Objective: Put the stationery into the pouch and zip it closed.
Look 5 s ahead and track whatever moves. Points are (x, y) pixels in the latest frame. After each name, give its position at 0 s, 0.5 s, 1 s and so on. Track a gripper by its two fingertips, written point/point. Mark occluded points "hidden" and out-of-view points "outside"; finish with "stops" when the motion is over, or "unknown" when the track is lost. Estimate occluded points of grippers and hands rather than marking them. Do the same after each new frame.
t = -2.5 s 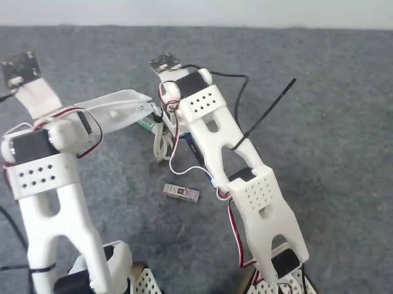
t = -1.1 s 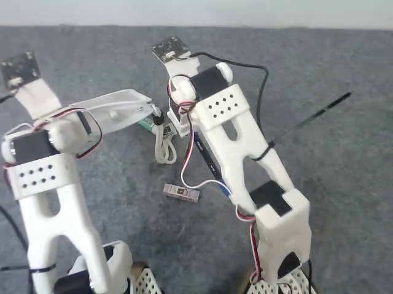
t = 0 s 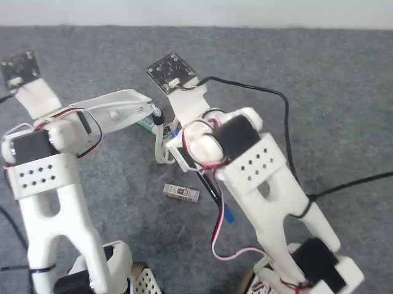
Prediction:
black marker with blue caps: (203, 175) (192, 167) (182, 156) (167, 134) (155, 113) (137, 98) (125, 94) (124, 96) (114, 113) (105, 121) (80, 128)
right gripper: (177, 143)/(185, 138) (168, 137)/(177, 131) (162, 129)/(172, 123) (157, 109)/(168, 103) (153, 93)/(166, 88) (141, 85)/(155, 78) (126, 80)/(138, 74) (124, 83)/(136, 79) (116, 111)/(128, 105) (117, 118)/(131, 109) (123, 113)/(139, 98)

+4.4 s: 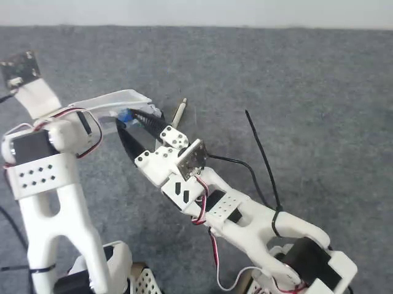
translucent zipper pouch: (109, 114) (108, 114) (94, 117) (86, 119) (85, 119) (83, 119) stops
black marker with blue caps: (111, 120) (83, 127) (69, 132) (61, 135) (61, 135) stops
beige pen: (173, 130) (173, 130) (173, 130) (173, 130) (173, 130) (173, 130) (173, 130) (174, 131) (175, 131) (177, 130) (181, 141)
left gripper: (79, 119)/(81, 123) (79, 119)/(81, 123) (62, 122)/(65, 126) (53, 124)/(55, 128) (52, 124)/(55, 128) stops
right gripper: (117, 119)/(130, 111) (118, 116)/(133, 99) (143, 101)/(160, 92) (156, 94)/(176, 90) (156, 101)/(179, 98) (162, 107)/(185, 104) (168, 113)/(190, 110) (170, 115)/(187, 113) (172, 116)/(184, 116) (174, 116)/(182, 116) (174, 126)/(181, 124)

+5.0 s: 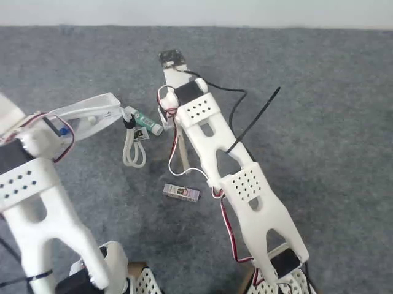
beige pen: (181, 141) (181, 151) (182, 159) (184, 164) (185, 154) (193, 153) (196, 155) (194, 151) (165, 139) (129, 125) (93, 111)
right gripper: (174, 126)/(181, 124) (173, 138)/(180, 135) (173, 147)/(180, 143) (174, 151)/(181, 148) (174, 140)/(182, 137) (181, 137)/(189, 133) (184, 136)/(192, 131) (180, 130)/(189, 125) (152, 124)/(163, 117) (119, 118)/(131, 109) (86, 112)/(99, 101)

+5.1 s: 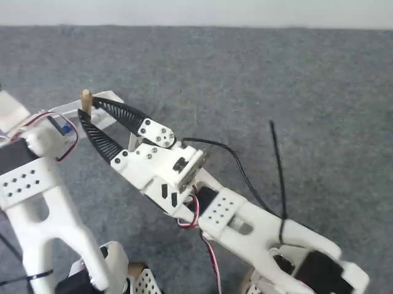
beige pen: (86, 108) (83, 114) (79, 120) (76, 126) stops
right gripper: (79, 110)/(93, 100) (81, 112)/(95, 100) (84, 114)/(96, 100) (86, 116)/(98, 100) (103, 122)/(117, 108) (128, 138)/(142, 126) (160, 170)/(174, 159) (174, 193)/(187, 180) (174, 197)/(187, 183) stops

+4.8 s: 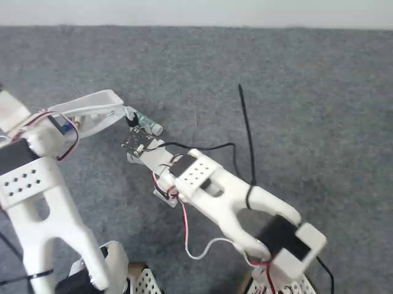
translucent zipper pouch: (84, 116) (84, 116) (84, 116) (84, 116) (84, 116) (84, 116) (85, 116) (92, 112) (100, 108) stops
black marker with blue caps: (60, 133) (60, 133) (60, 133) (60, 133) (60, 133) (60, 133) (61, 132) (69, 129) (80, 125) stops
beige pen: (74, 126) (74, 126) (74, 126) (74, 126) (74, 126) (74, 126) (75, 125) (81, 122) (90, 119) stops
lilac rectangular eraser: hidden hidden (181, 200) hidden hidden hidden (118, 152) (117, 134) (113, 122) (112, 115) (115, 106)
left gripper: (53, 124)/(56, 127) (53, 124)/(56, 127) (53, 124)/(56, 127) (53, 124)/(56, 127) (53, 124)/(56, 127) (53, 124)/(56, 127) (55, 123)/(57, 127) (63, 121)/(66, 124) (75, 118)/(77, 122) stops
right gripper: (173, 197)/(186, 183) (174, 198)/(184, 187) (173, 202)/(180, 192) (162, 200)/(170, 190) (151, 198)/(159, 188) (134, 190)/(145, 178) (105, 154)/(118, 140) (102, 133)/(115, 119) (100, 126)/(114, 113) (99, 115)/(111, 104) (103, 104)/(117, 95)

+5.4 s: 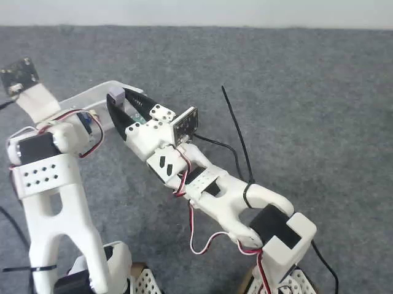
translucent zipper pouch: (100, 108) (96, 107) (96, 108) (97, 109) (94, 110) (85, 114) (77, 118) (72, 120) stops
black marker with blue caps: (80, 125) (77, 125) (78, 125) (78, 125) (74, 127) (64, 132) (54, 136) stops
beige pen: (90, 119) (86, 119) (86, 119) (86, 120) (83, 122) (75, 126) (66, 131) stops
lilac rectangular eraser: (117, 99) (110, 96) (108, 104) (107, 112) (100, 118) (85, 123) (70, 128) (63, 130) (66, 129) stops
green and white glue stick: (144, 121) (144, 121) (144, 121) (144, 121) (144, 121) (144, 121) (144, 121) (144, 121) (145, 120) (149, 121) (153, 126)
left gripper: (75, 118)/(77, 122) (72, 119)/(75, 123) (72, 119)/(75, 123) (72, 119)/(74, 123) (68, 121)/(70, 125) (57, 125)/(59, 129) (46, 129)/(49, 132) (42, 130)/(44, 134) (45, 129)/(47, 132) stops
right gripper: (108, 95)/(123, 89) (101, 94)/(116, 87) (107, 99)/(121, 91) (113, 105)/(126, 95) (119, 111)/(133, 100) (127, 118)/(142, 106) (135, 125)/(151, 113) (141, 130)/(157, 118) (143, 129)/(160, 119) (146, 128)/(159, 120) (149, 132)/(160, 124)

